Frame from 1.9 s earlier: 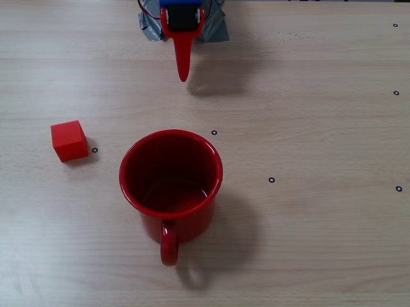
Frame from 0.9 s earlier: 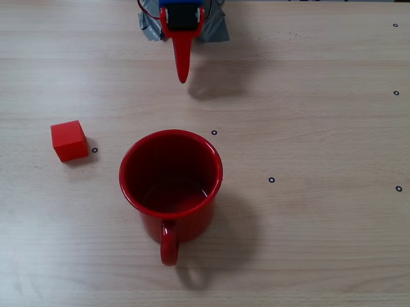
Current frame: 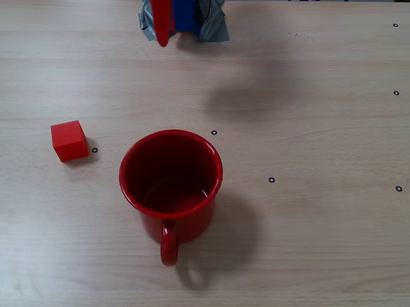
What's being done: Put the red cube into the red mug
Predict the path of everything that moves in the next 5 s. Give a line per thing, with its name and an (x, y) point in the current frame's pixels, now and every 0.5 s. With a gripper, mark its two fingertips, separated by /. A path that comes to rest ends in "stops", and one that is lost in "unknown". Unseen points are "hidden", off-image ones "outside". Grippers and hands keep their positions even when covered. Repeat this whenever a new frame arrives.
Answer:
red and blue gripper: (163, 45)/(164, 42) (153, 38)/(154, 35) (117, 48)/(119, 44) (82, 62)/(85, 57) (61, 68)/(63, 63) (65, 105)/(66, 77) (63, 134)/(64, 85) (67, 156)/(66, 98) (74, 175)/(70, 114) (79, 187)/(73, 127) (75, 178)/(70, 129)

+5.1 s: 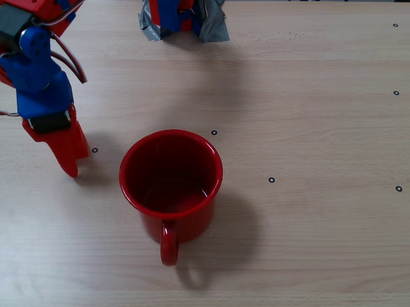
red cube: (69, 141) (71, 140) (74, 114) (70, 88) (82, 63) (128, 53) (162, 76) (169, 127) (174, 160) (182, 192) (166, 192)
red and blue gripper: (74, 176)/(69, 129) (69, 163)/(68, 127) (70, 136)/(71, 101) (63, 113)/(69, 75) (73, 89)/(82, 50) (122, 80)/(128, 40) (158, 104)/(161, 63) (165, 155)/(166, 113) (170, 189)/(169, 147) (177, 210)/(171, 148) (184, 215)/(175, 148)

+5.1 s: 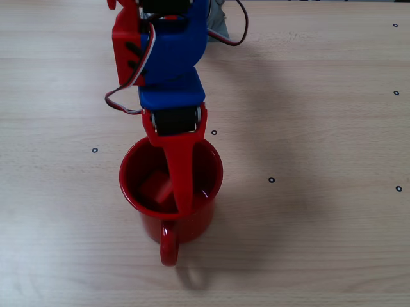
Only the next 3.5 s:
red and blue gripper: (186, 215)/(176, 148) (172, 182)/(170, 156) (161, 154)/(162, 147) (154, 114)/(156, 108) outside outside (174, 71)/(174, 67) (179, 83)/(179, 79)

